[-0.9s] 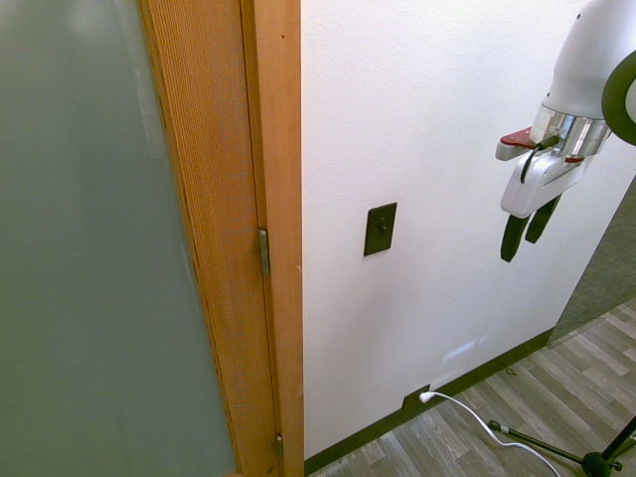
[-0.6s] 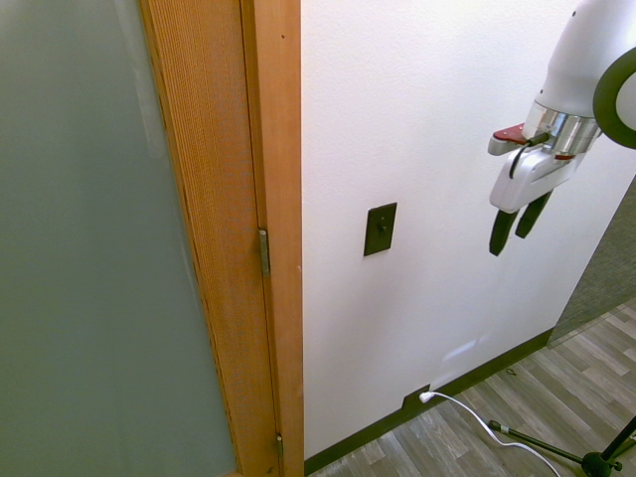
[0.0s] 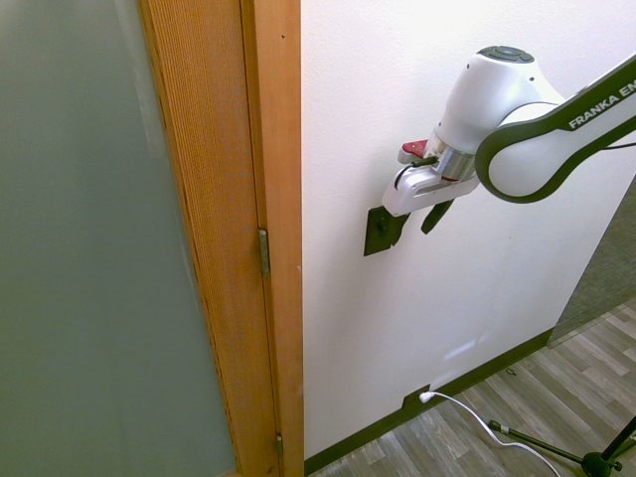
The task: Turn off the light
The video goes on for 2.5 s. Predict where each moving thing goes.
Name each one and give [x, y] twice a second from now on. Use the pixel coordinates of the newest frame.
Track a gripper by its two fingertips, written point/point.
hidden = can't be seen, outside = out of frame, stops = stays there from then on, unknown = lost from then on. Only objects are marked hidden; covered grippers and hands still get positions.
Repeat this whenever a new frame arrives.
robot gripper: [392, 244]/[424, 233] [377, 237]/[409, 227] [379, 234]/[391, 230] [382, 233]/[389, 230] [383, 235]/[388, 233] [382, 240]/[387, 237]

